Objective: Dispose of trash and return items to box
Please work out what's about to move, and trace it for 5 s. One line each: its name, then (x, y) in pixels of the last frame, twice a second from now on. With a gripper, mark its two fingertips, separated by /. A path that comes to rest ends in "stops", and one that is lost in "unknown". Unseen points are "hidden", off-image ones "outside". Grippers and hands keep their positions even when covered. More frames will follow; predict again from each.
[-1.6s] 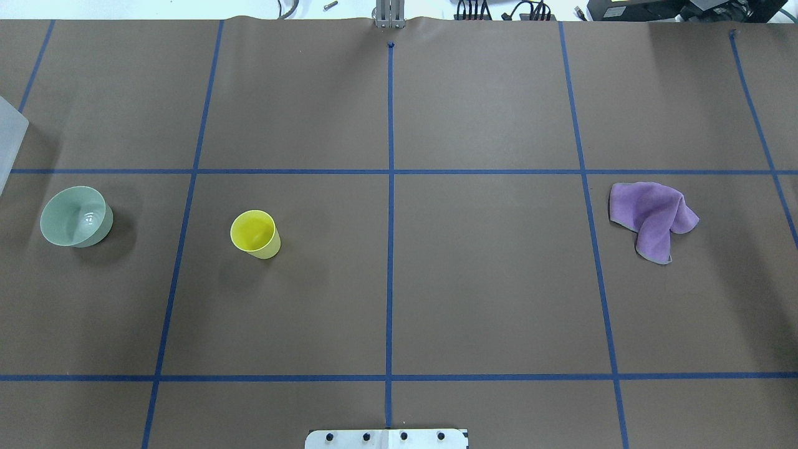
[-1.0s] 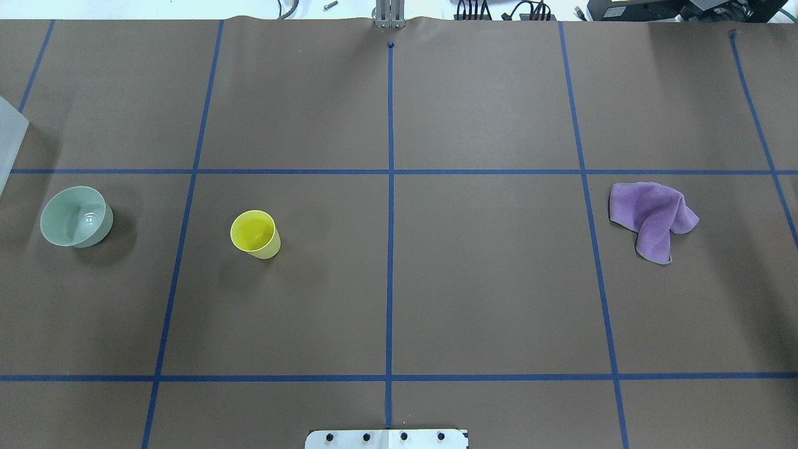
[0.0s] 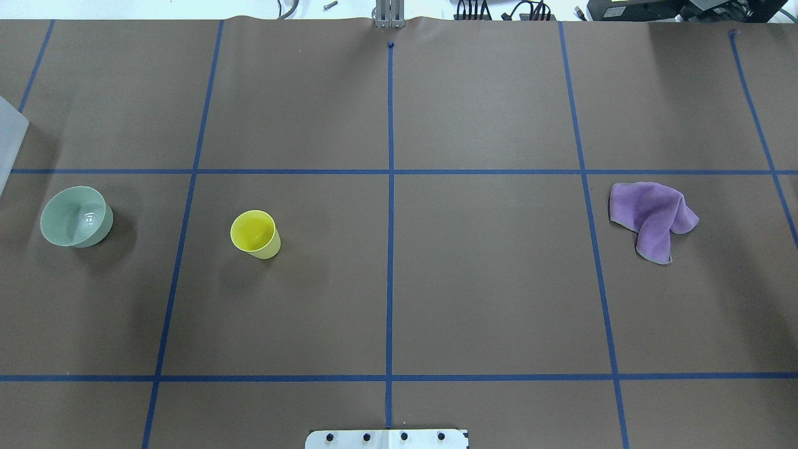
pale green bowl: (76, 216) (79, 215) (83, 215) (86, 215) (39, 175) (2, 140) hidden hidden hidden hidden hidden
robot's left gripper: outside (3, 187)/(44, 199) (41, 200)/(62, 205) (59, 205)/(60, 205) (10, 173)/(11, 173) outside outside outside outside outside outside

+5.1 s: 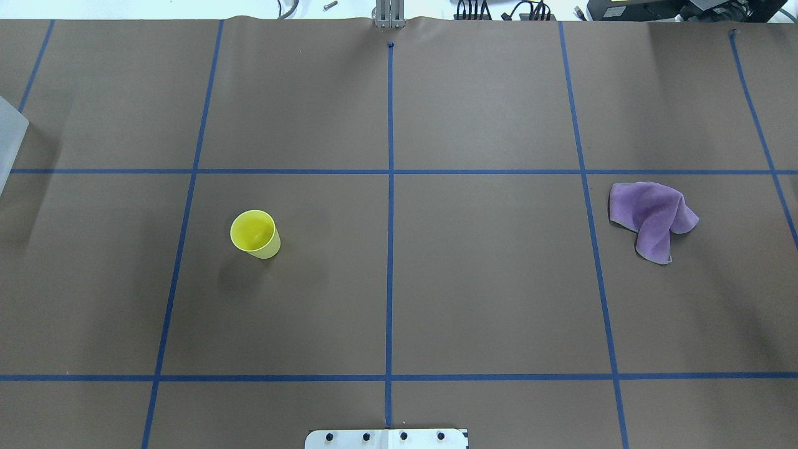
yellow cup: (256, 234) (256, 234) (256, 234) (256, 234) (259, 234) (230, 207) (202, 185) hidden hidden hidden hidden
robot's left gripper: outside (107, 159)/(155, 157) (197, 210)/(244, 208) (216, 229)/(257, 229) (232, 236)/(251, 236) (224, 213)/(226, 213) (93, 150)/(95, 150) outside outside outside outside
robot's right gripper: outside outside (765, 164)/outside (756, 167)/outside (755, 167)/outside (755, 167)/outside (747, 167)/outside (674, 163)/(731, 160) (623, 175)/(679, 173) stops

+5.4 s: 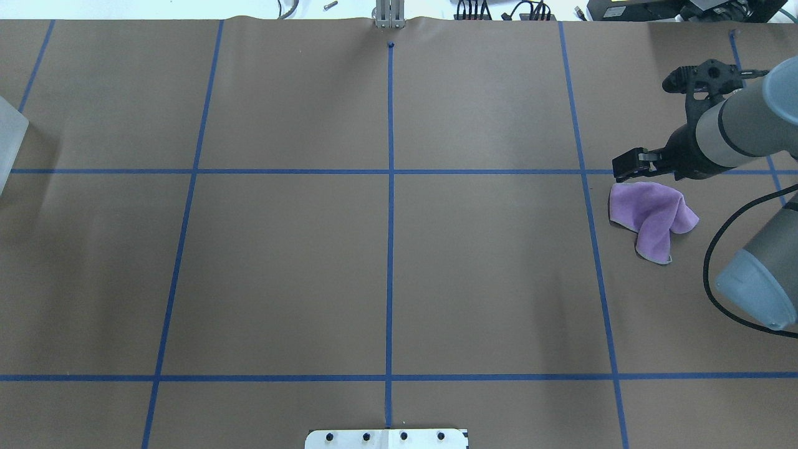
purple cloth: (652, 218) (652, 218) (652, 218) (652, 218) (652, 218) (652, 218) (652, 218) (666, 211) (702, 191) (738, 172) (790, 152)
robot's right gripper: (618, 177)/(673, 174) (623, 179)/(677, 172) (655, 185)/(708, 174) (667, 188)/(714, 175) (670, 187)/(701, 180) (668, 183)/(688, 179) (665, 192)/(699, 187) (666, 200)/(688, 196) (681, 187)/(682, 186) (761, 155)/(763, 155) outside

